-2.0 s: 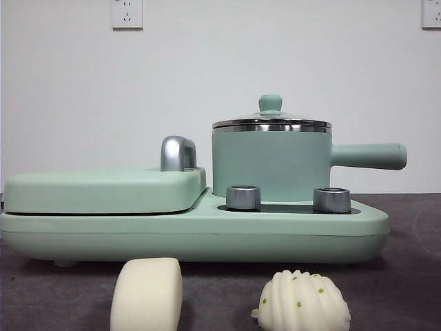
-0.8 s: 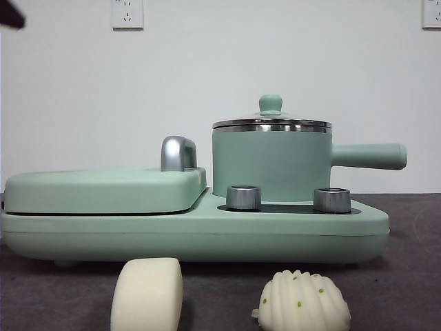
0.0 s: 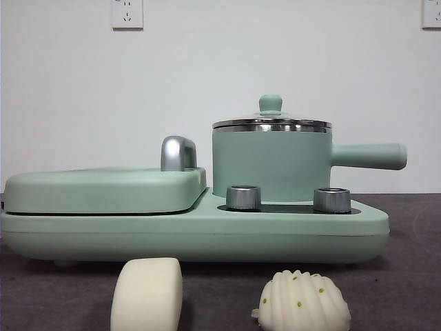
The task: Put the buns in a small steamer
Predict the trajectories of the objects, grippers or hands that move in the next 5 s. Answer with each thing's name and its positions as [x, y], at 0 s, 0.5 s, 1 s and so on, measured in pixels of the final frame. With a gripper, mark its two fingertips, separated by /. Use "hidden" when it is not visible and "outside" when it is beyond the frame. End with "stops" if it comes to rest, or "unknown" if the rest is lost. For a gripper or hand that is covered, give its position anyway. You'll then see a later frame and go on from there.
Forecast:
glass lid with green knob: [271, 116] [271, 116] [271, 116] [271, 116] [271, 116] [271, 116] [271, 116] [271, 116] [271, 116] [267, 83] [214, 60]
left gripper: outside [77, 15]/[114, 0] [89, 27]/[130, 0] [136, 51]/[182, 0] [176, 79]/[226, 37] [212, 85]/[263, 56] [248, 108]/[297, 86] [257, 110]/[288, 98] [260, 111]/[281, 106] [254, 74]/[274, 69] [204, 49]/[221, 45]

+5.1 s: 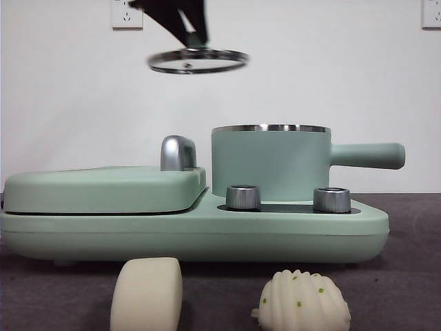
glass lid with green knob: [198, 57] [145, 58] [140, 57] [134, 59] stops
smooth white bun: [147, 297] [147, 297] [147, 292] [161, 163] [257, 92] hidden hidden hidden hidden hidden hidden
ridged bun with green specks: [302, 303] [302, 303] [302, 303] [302, 303] [302, 303] [302, 303] [302, 303] [302, 303] [302, 303] [302, 303] [277, 159]
left gripper: [188, 46]/[205, 43] [136, 48]/[154, 44] [131, 48]/[149, 45] [126, 49]/[144, 46] stops
right gripper: outside [106, 152]/[226, 193] [113, 289]/[205, 280] [145, 145]/[186, 152] [250, 80]/[271, 87] [240, 104]/[274, 114] [225, 92]/[278, 110] [239, 9]/[299, 29] [290, 123]/[364, 148] [281, 300]/[343, 285] [263, 154]/[303, 147]

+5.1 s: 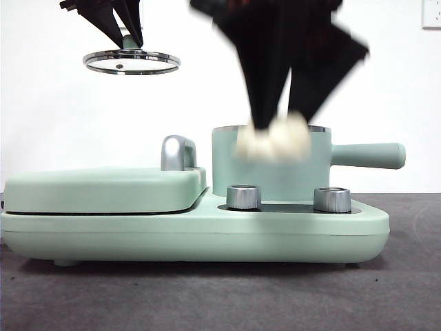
glass lid with green knob: [132, 59] [132, 59] [132, 59] [132, 59] [147, 57] [201, 54] [251, 55] [262, 73] [265, 91] [269, 107] [273, 114]
ridged bun with green specks: [274, 139] [287, 107] hidden hidden hidden hidden hidden hidden hidden hidden hidden
left gripper: [123, 48]/[141, 46] [123, 48]/[141, 46] [123, 48]/[141, 46] [123, 48]/[141, 46] [136, 46]/[156, 43] [188, 39]/[209, 36] [236, 37]/[259, 33] [247, 59]/[270, 55] [250, 78]/[273, 74] [256, 95]/[277, 91] [260, 109]/[281, 104]
right gripper: [261, 129]/[298, 124] [280, 105]/[304, 102] [281, 139]/[310, 137] [268, 122]/[314, 125] outside outside outside outside outside outside outside

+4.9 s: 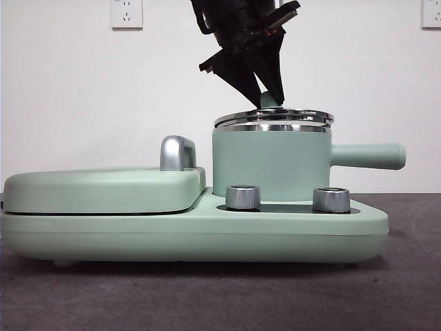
left gripper: [260, 108]/[281, 103] [260, 111]/[280, 106] [246, 107]/[281, 97] [200, 68]/[257, 45] [120, 38]/[172, 0] [60, 36]/[104, 0] [51, 21]/[90, 0] [36, 20]/[68, 0] [1, 28]/[21, 0] outside outside

